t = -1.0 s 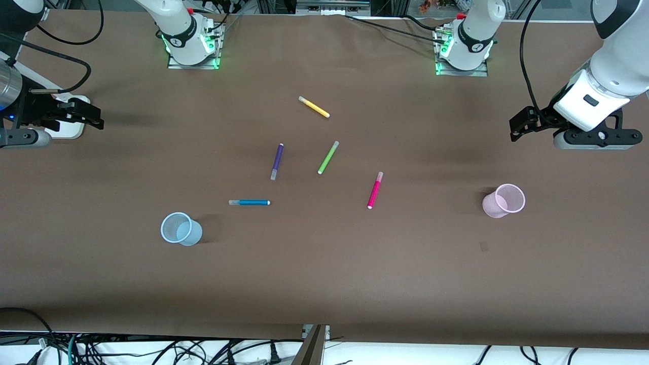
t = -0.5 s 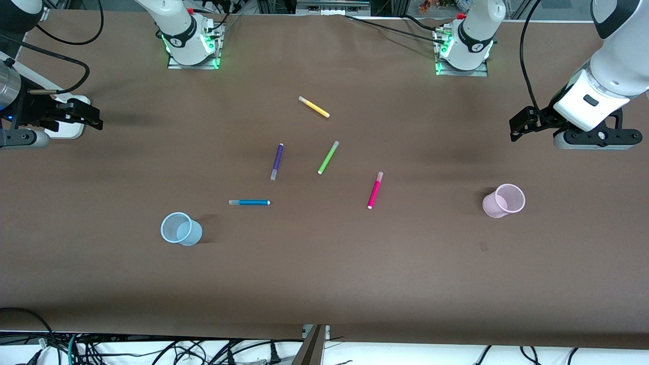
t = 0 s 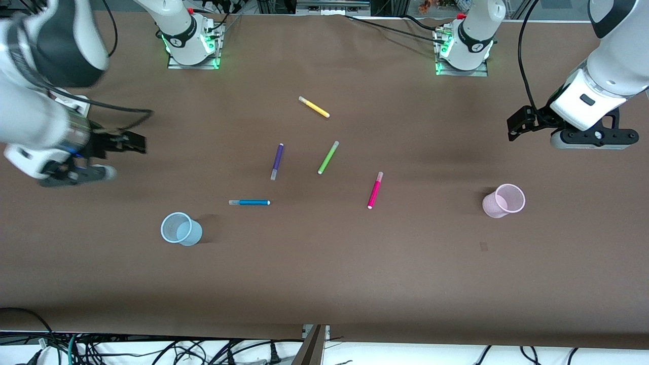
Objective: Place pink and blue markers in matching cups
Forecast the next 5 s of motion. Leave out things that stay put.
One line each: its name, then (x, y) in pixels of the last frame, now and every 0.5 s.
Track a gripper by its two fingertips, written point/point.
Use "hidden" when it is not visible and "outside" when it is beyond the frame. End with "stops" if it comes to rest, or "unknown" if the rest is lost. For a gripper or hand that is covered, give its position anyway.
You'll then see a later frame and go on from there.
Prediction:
blue marker: (249, 202) (249, 202) (249, 202) (249, 202) (249, 206) (249, 214) (240, 215) (206, 213) hidden hidden hidden
pink marker: (375, 191) (375, 191) (375, 191) (375, 191) (375, 191) (375, 191) (377, 190) (389, 188) (446, 190) (493, 195) hidden
robot's left gripper: (511, 137)/(550, 138) (455, 148)/(490, 154) (391, 176)/(418, 186) (375, 178)/(398, 192) (374, 177)/(396, 191) (368, 175)/(389, 186) (375, 180)/(380, 182) (391, 174)/(396, 177) (462, 166)/(467, 170) (532, 176)/(538, 180) (545, 176)/(549, 181)
robot's right gripper: (105, 154)/(141, 150) (178, 184)/(209, 172) (218, 200)/(241, 183) (223, 215)/(243, 195) (227, 213)/(241, 197) (233, 209)/(236, 204) (226, 207)/(228, 203) (167, 207)/(169, 202) (119, 219)/(121, 214) (124, 230)/(124, 225) (135, 241)/(137, 223)

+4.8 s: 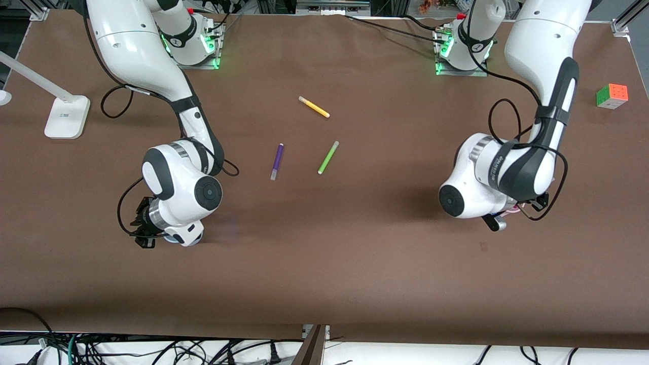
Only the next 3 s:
robot's left gripper: (542, 181)/(546, 186) (540, 173)/(544, 178) (526, 171)/(543, 191) (495, 166)/(528, 181) (519, 159)/(560, 168) (525, 145)/(565, 149) (523, 142)/(563, 146)
robot's right gripper: (133, 234)/(133, 226) (140, 241)/(155, 213) (116, 216)/(150, 198) (102, 183)/(139, 178) (99, 143)/(136, 143) (77, 124)/(114, 125) (72, 125)/(109, 126)

